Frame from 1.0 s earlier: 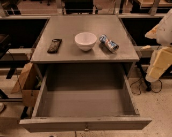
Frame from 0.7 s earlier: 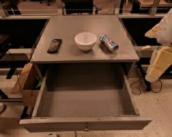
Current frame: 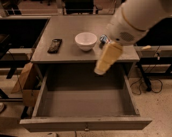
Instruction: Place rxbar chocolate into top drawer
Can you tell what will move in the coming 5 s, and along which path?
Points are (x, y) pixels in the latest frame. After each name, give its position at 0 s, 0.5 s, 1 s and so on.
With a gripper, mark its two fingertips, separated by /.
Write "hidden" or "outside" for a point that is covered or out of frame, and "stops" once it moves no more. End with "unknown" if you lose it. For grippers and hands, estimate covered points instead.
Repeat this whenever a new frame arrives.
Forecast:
robot gripper: (98, 73)/(108, 27) (67, 65)/(81, 23) (67, 64)/(83, 23) (57, 61)/(74, 27) (47, 57)/(65, 31) (40, 54)/(60, 34) (37, 51)/(61, 36) (39, 50)/(62, 38) (39, 50)/(63, 40) (39, 52)/(62, 41) (41, 52)/(60, 43)

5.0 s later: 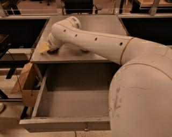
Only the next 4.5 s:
black rxbar chocolate bar: (55, 46) (54, 47) (54, 49) (55, 52) (55, 55) (59, 60) (65, 70) (72, 83) (75, 94) (76, 92)
robot gripper: (41, 52)/(60, 43) (47, 49)/(55, 44) (49, 48)/(53, 45) (49, 49)/(53, 47) (50, 49)/(54, 47) (54, 53)/(57, 50) (60, 63)/(63, 60) (67, 76)/(70, 73) (71, 87)/(74, 85) (69, 88)/(77, 82)

